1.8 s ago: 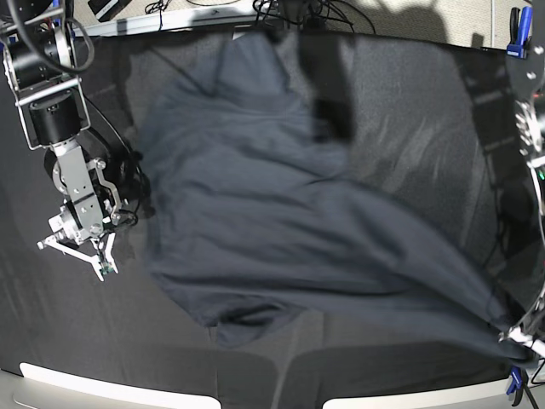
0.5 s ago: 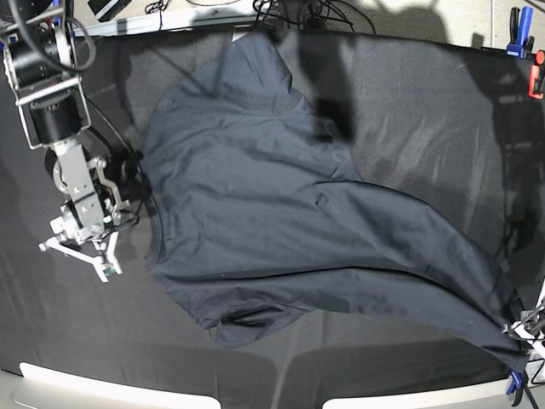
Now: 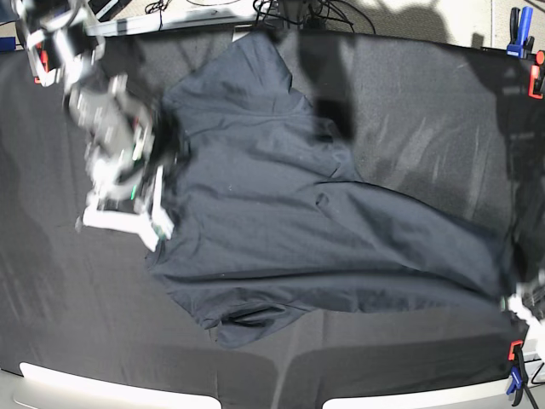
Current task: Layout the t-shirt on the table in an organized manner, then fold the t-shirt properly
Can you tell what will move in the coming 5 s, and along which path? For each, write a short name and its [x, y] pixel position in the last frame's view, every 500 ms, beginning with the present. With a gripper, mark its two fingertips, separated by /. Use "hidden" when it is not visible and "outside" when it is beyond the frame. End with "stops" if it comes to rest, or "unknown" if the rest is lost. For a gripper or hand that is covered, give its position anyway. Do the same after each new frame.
robot's left gripper: [523, 321]/[508, 320] [498, 297]/[486, 298] [499, 208]/[489, 211] [471, 188]/[461, 189] [422, 191]/[415, 193] [391, 219]/[385, 222] [333, 292]/[321, 292] [342, 276]/[331, 273] [366, 213]/[355, 212] [372, 233]/[361, 236] [397, 240]/[396, 241]
robot's right gripper: [141, 205]/[125, 218] [150, 182]/[134, 196] [230, 152]/[211, 167] [315, 153]/[297, 171] [305, 167]/[286, 184] [264, 181]/[243, 195] [223, 165]/[202, 178] [203, 163]/[182, 175] [192, 166]/[171, 177] stops

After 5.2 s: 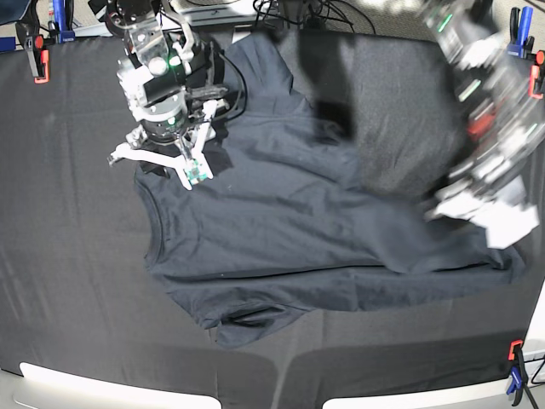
dark grey t-shirt: [284, 211] [302, 203] [302, 203] [308, 200] [336, 187] [353, 177] stops
robot's left gripper: [456, 229]/[456, 229] [515, 138]/[514, 138] outside/[537, 144] [483, 137]/[472, 140] [493, 145]/[493, 145] [542, 129]/[542, 129] outside/[538, 140] [541, 129]/[531, 133] [541, 134]/[532, 138] [540, 133]/[531, 137] [536, 131]/[527, 135]
robot's right gripper: [194, 168]/[173, 180] [195, 169]/[174, 180] [195, 169]/[174, 180] [194, 168]/[173, 179] [194, 168]/[173, 179] [195, 170]/[174, 182] [191, 206]/[166, 214] [174, 256]/[147, 257] [188, 288]/[165, 286] [210, 268]/[190, 272] [205, 275]/[204, 275]

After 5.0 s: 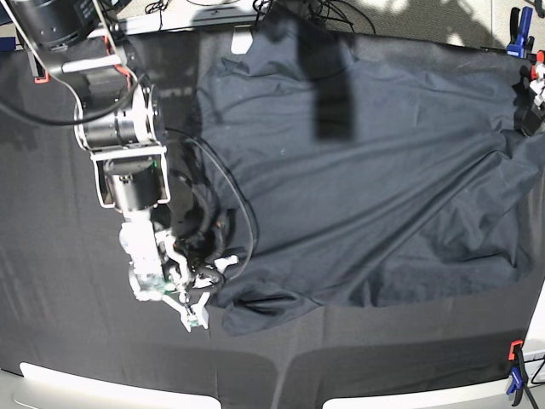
dark grey t-shirt: [355, 177] [307, 200] [286, 210] stops
robot's left gripper: [536, 131]/[527, 135] [534, 131]/[526, 135] [530, 132]/[522, 135] [532, 134]/[524, 138] [486, 138]/[478, 141] [468, 147]/[459, 148] [497, 156]/[487, 157] [502, 155]/[492, 156] stops
robot's right gripper: [205, 275]/[204, 275] [146, 314]/[145, 315] [147, 322]/[123, 326] [185, 280]/[162, 289] [175, 179]/[149, 184] [125, 141]/[100, 138] [165, 132]/[141, 129] [140, 128]/[140, 128] [159, 132]/[132, 129] [186, 142]/[163, 138] [180, 132]/[179, 132]

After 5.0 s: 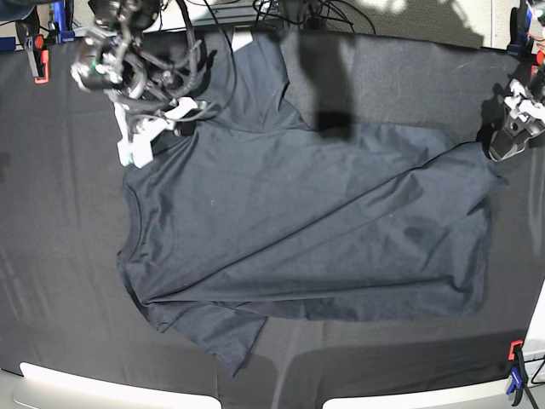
dark grey t-shirt: [289, 210] [269, 187] [265, 185] [265, 185] [265, 185] [265, 185] [254, 188] stops
robot's left gripper: [502, 155]/[492, 156] [502, 152]/[492, 153] [495, 143]/[485, 143] [486, 130]/[476, 130] [472, 104]/[472, 104] [430, 136]/[430, 136] [331, 197]/[331, 197] [413, 216]/[406, 214] [452, 187]/[435, 188] [424, 186]/[406, 187] [407, 184]/[407, 184]
robot's right gripper: [180, 132]/[179, 132] [91, 112]/[90, 112] [92, 113]/[79, 113] [48, 132]/[33, 131] [44, 166]/[28, 165] [46, 182]/[31, 181] [67, 185]/[51, 186] [78, 183]/[62, 185] stops

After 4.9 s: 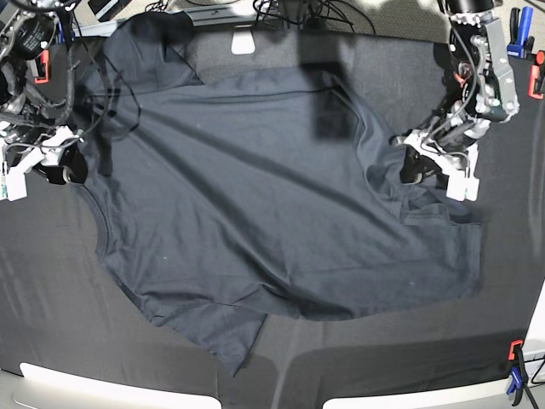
dark grey t-shirt: [254, 188] [267, 182] [280, 176] [285, 174] [285, 174] [285, 174] [285, 174] [285, 174] [285, 174] [284, 176] [280, 185]
robot's left gripper: [406, 184]/[406, 184] [463, 150]/[462, 150] [507, 75]/[507, 75] [516, 76]/[516, 76] [514, 77]/[514, 77] [514, 80]/[513, 80] [514, 80]/[513, 80] [514, 83]/[514, 83] [516, 84]/[515, 84] [516, 84]/[516, 84] [530, 106]/[530, 106]
robot's right gripper: [78, 183]/[62, 185] [78, 183]/[62, 185] [78, 184]/[62, 185] [79, 180]/[63, 182] [100, 113]/[85, 116] [111, 65]/[93, 69] [114, 57]/[96, 58] [119, 60]/[103, 58] [124, 73]/[108, 71] [148, 70]/[148, 70] [102, 87]/[102, 87]

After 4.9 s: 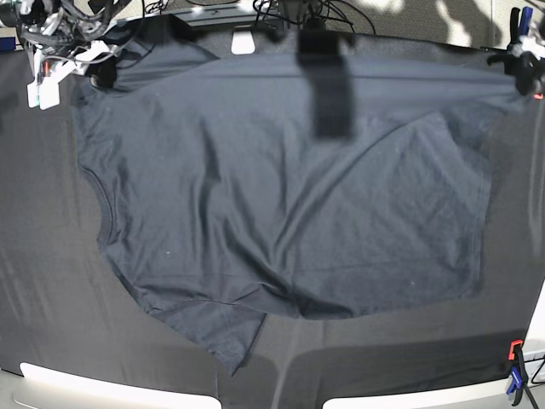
dark grey t-shirt: [282, 179] [272, 209] [272, 221] [273, 224] [273, 227] [273, 230] [273, 229] [273, 228] [273, 228] [277, 228] [282, 227]
robot's left gripper: [529, 100]/[529, 100] [543, 155]/[543, 155] [521, 192]/[521, 192] [514, 207]/[513, 208] [489, 208]/[489, 208] [508, 225]/[507, 225] [522, 218]/[508, 223] [518, 209]/[505, 213] [500, 162]/[488, 165] [476, 163]/[475, 163] [507, 163]/[503, 164]
robot's right gripper: [101, 84]/[101, 84] [115, 148]/[115, 148] [133, 187]/[133, 187] [124, 196]/[124, 196] [109, 201]/[109, 201] [123, 196]/[123, 196] [115, 199]/[97, 199] [82, 209]/[64, 207] [86, 212]/[68, 210] [86, 212]/[69, 210] [93, 209]/[76, 208]

